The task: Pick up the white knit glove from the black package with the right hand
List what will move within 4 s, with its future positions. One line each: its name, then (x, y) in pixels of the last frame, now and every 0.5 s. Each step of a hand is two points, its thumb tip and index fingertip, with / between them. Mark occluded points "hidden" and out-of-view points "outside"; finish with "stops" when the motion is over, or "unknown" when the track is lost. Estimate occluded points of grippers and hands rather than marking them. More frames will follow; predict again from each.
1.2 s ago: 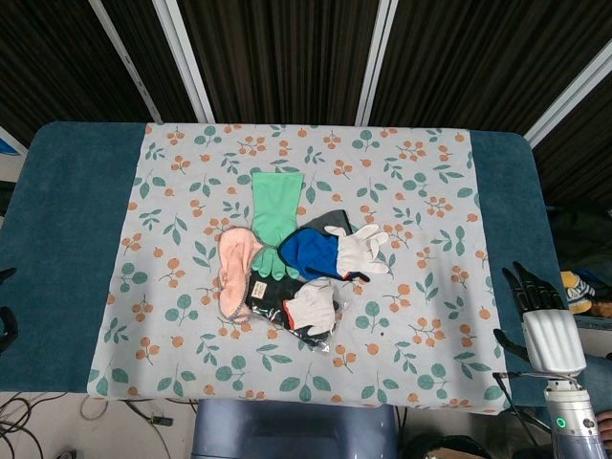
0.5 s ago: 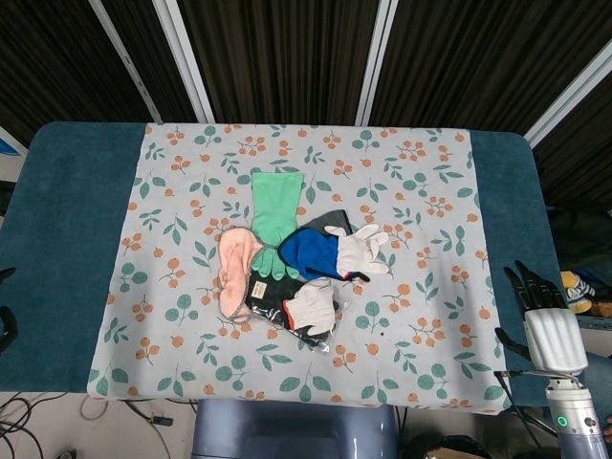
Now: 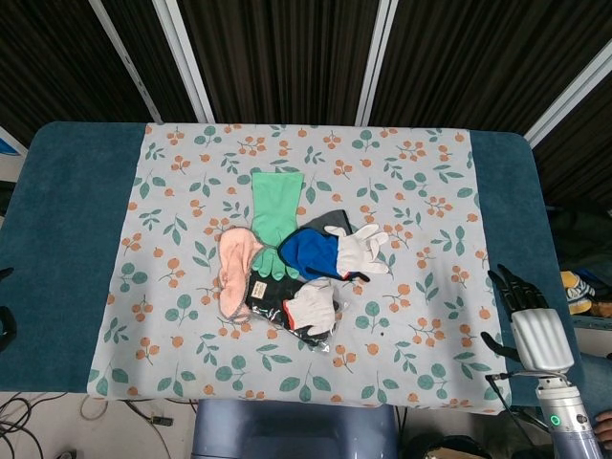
white knit glove with red cuff: (311, 306) (311, 306) (311, 306) (311, 306) (311, 309) (313, 312) (323, 310) (332, 294) (357, 259)
right robot hand: (483, 334)/(489, 272) (428, 317)/(414, 256) (382, 315)/(362, 259) (350, 320)/(328, 271) (334, 327)/(312, 285) (326, 325)/(312, 294) (335, 314)/(325, 294) (345, 299)/(336, 279) (365, 271)/(361, 247)

